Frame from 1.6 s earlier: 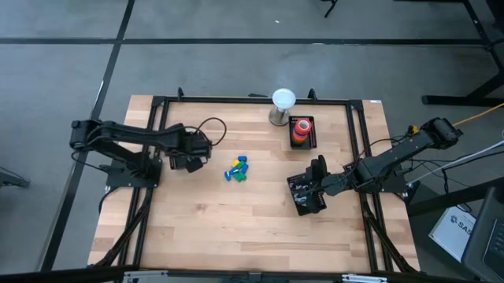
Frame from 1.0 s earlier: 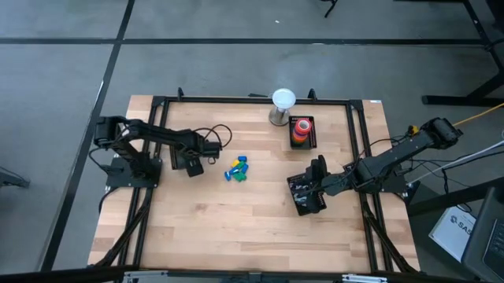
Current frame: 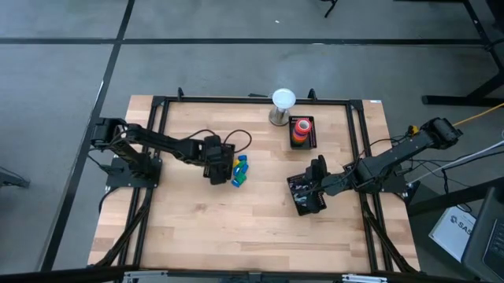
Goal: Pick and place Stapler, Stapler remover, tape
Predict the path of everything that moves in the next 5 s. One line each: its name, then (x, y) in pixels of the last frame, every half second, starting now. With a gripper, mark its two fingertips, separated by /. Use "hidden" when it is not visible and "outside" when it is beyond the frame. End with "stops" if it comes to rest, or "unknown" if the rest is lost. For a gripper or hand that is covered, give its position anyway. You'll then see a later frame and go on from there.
black plastic basket: (220, 160) (221, 160) (222, 160) (223, 160) (223, 160) (224, 156) (228, 151) (234, 145) (238, 140) stops
robot's left gripper: (225, 156)/(227, 166) (238, 143)/(240, 153) (246, 152)/(247, 163) (237, 192)/(235, 204) (229, 210)/(227, 222) (210, 180)/(213, 190) (216, 156)/(220, 165) (233, 167)/(235, 177) (247, 144)/(252, 153) (250, 140)/(255, 149) (242, 144)/(247, 152)

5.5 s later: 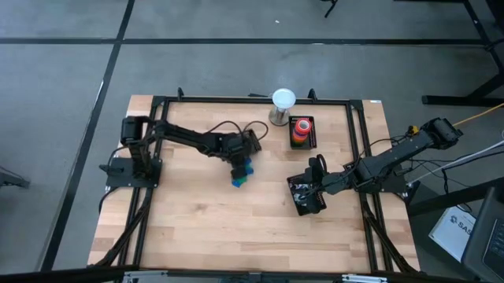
black plastic basket: (243, 147) (245, 165) (243, 182) (241, 179) (243, 176) (245, 173) (245, 172) (245, 171) (246, 169) stops
blue block: (235, 183) hidden (221, 200) (218, 202) stops
blue block: hidden (239, 179) hidden (228, 200) (229, 200) (229, 200) (229, 200) (229, 200) (229, 200) (229, 200) hidden
blue block: (249, 170) (245, 184) (236, 202) stops
blue block: (247, 161) (253, 189) (252, 205) stops
green block: hidden (242, 182) (229, 203) stops
green block: (239, 178) (240, 189) (237, 209) (234, 214) stops
green block: (243, 179) (244, 189) (241, 208) (238, 211) stops
robot's left gripper: (243, 158)/(244, 161) (238, 179)/(238, 179) (232, 196)/(232, 196) (231, 187)/(231, 188) (235, 184)/(235, 184) (237, 184)/(237, 184) (238, 183)/(237, 184) (238, 181)/(237, 182) (239, 179)/(237, 184) (244, 171)/(242, 178) (229, 174)/(227, 182)
robot's right gripper: (291, 191)/(292, 184) (291, 191)/(292, 184) (291, 191)/(292, 184) (296, 191)/(296, 184) (312, 195)/(309, 188) (315, 193)/(312, 185) (319, 178)/(317, 170) (316, 165)/(315, 157) stops

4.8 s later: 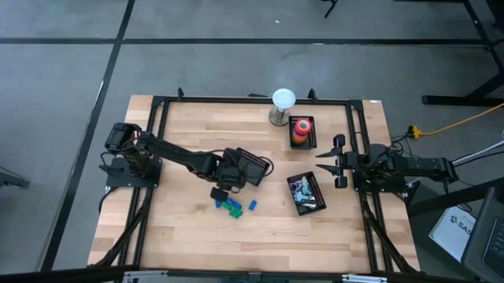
robot's left gripper: (236, 172)/(233, 180) (219, 185)/(216, 194) (220, 188)/(217, 195) (224, 192)/(221, 198) (223, 192)/(222, 196) (229, 193)/(228, 197) (249, 174)/(250, 179) (246, 160)/(247, 163) (242, 160)/(244, 163) (239, 158)/(241, 161) (243, 160)/(245, 164)

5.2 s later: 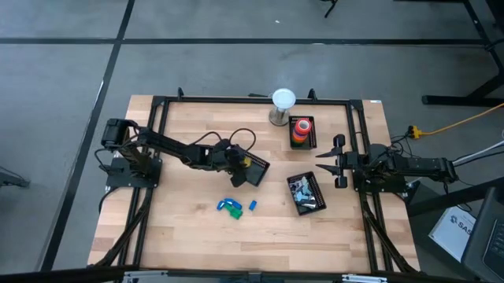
robot's left gripper: (245, 160)/(247, 164) (247, 161)/(250, 169) (251, 180)/(251, 187) (248, 193)/(248, 201) (245, 200)/(244, 207) (226, 208)/(225, 215) (219, 200)/(221, 206) (220, 204)/(222, 210) (220, 207)/(221, 213) (224, 211)/(225, 218) (228, 204)/(231, 215)

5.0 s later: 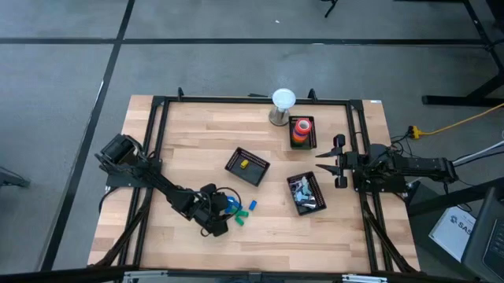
blue block: (228, 207) (230, 204) (232, 203) (236, 200) (247, 192) (251, 175) hidden hidden hidden hidden (240, 160)
robot's left gripper: (228, 204)/(231, 215) (227, 204)/(229, 210) (228, 205)/(229, 209) (232, 201)/(233, 204) (246, 193)/(246, 196) (247, 169)/(248, 172) (240, 159)/(242, 163) (240, 159)/(242, 166) (243, 169)/(245, 175) (248, 181)/(249, 187) (250, 189)/(251, 196)

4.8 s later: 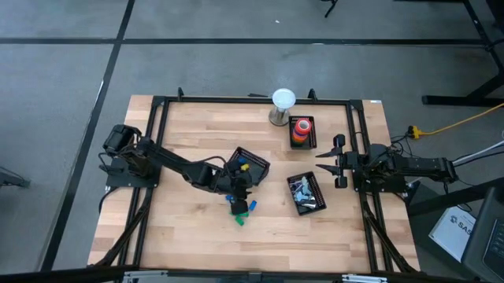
blue block: (230, 197) hidden hidden hidden hidden hidden hidden hidden hidden (259, 189) hidden
robot's left gripper: (251, 186)/(252, 192) (247, 201)/(248, 207) (237, 197)/(237, 203) (228, 191)/(228, 198) (232, 188)/(232, 199) (234, 190)/(234, 201) (236, 191)/(236, 199) (237, 194)/(237, 196) (251, 196)/(251, 199) (261, 177)/(261, 180) (245, 159)/(247, 161)

